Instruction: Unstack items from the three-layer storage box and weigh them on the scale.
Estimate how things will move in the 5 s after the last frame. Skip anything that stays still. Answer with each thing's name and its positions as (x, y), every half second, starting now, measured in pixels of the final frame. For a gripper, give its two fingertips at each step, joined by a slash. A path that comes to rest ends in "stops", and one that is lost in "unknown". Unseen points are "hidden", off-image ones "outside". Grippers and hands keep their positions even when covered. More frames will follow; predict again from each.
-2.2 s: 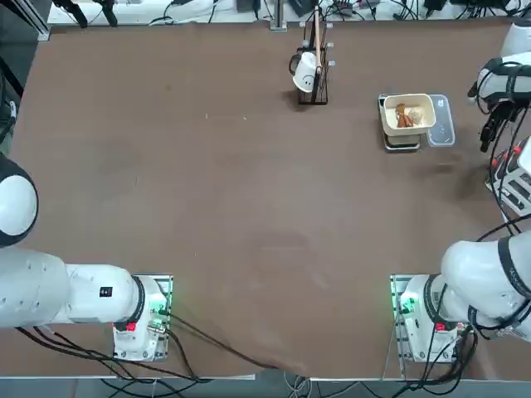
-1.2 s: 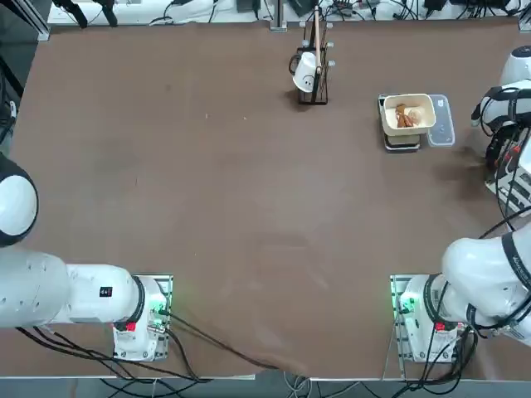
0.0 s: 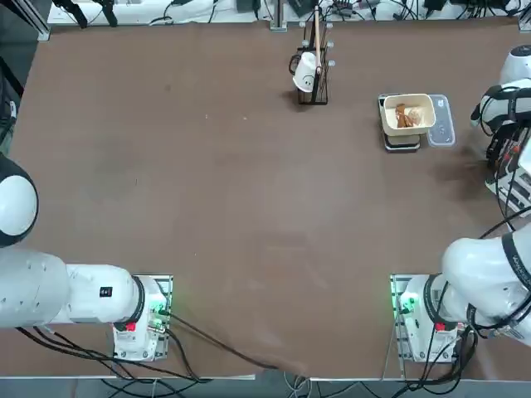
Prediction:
translucent dark drawer with red knob: (507, 172) (507, 172) (507, 172) (507, 172) (504, 170) (497, 164) (489, 158) (486, 156) stops
right gripper: (490, 166)/(492, 161) (490, 165)/(492, 161) (490, 165)/(492, 161) (490, 164)/(491, 160) (487, 163)/(489, 158) (480, 158)/(482, 154) (472, 153)/(474, 148) (468, 146)/(470, 142) (467, 139)/(469, 133) (477, 148)/(479, 141) (488, 158)/(490, 148)

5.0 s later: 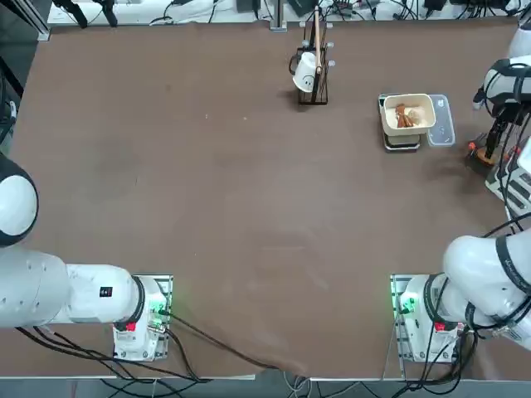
small golden-brown bread piece: (486, 155) (487, 155) (489, 157) (490, 157) (491, 155) (487, 145) (472, 124) (445, 110) (422, 117) (417, 120) (417, 119)
right gripper: (488, 158)/(490, 148) (485, 159)/(488, 150) (481, 163)/(480, 153) (482, 162)/(482, 153) (482, 159)/(483, 151) (477, 149)/(478, 142) (462, 124)/(467, 118) (435, 108)/(446, 104) (423, 102)/(440, 103) (440, 111)/(453, 106) (466, 123)/(471, 111)

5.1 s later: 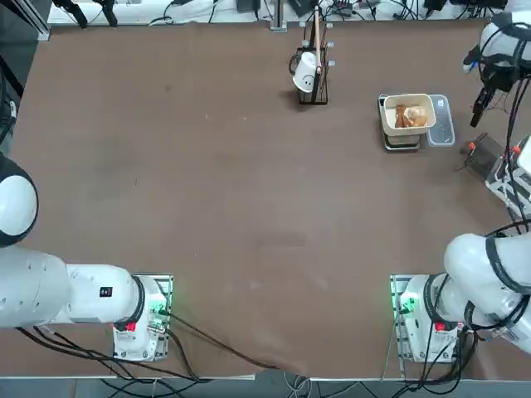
translucent dark drawer with red knob: (485, 155) (485, 155) (487, 157) (496, 163) (504, 169) stops
right gripper: (473, 126)/(475, 112) (460, 146)/(465, 133) (465, 156)/(470, 144) (475, 162)/(479, 151) (485, 168)/(489, 157) (488, 171)/(492, 160) (488, 169)/(491, 157) (469, 142)/(472, 128) (449, 96)/(461, 94) (448, 76)/(470, 79) (456, 58)/(480, 63)

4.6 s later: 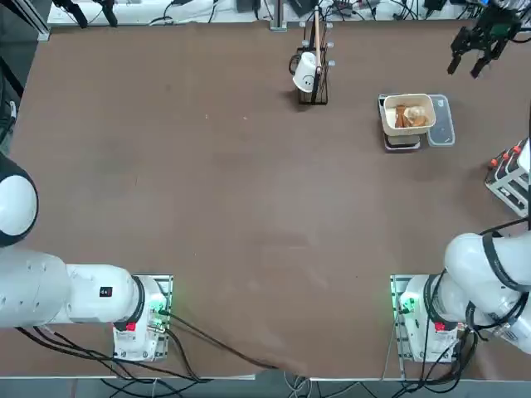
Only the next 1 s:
right gripper: (450, 73)/(474, 76) (458, 52)/(482, 58) (454, 42)/(481, 46)

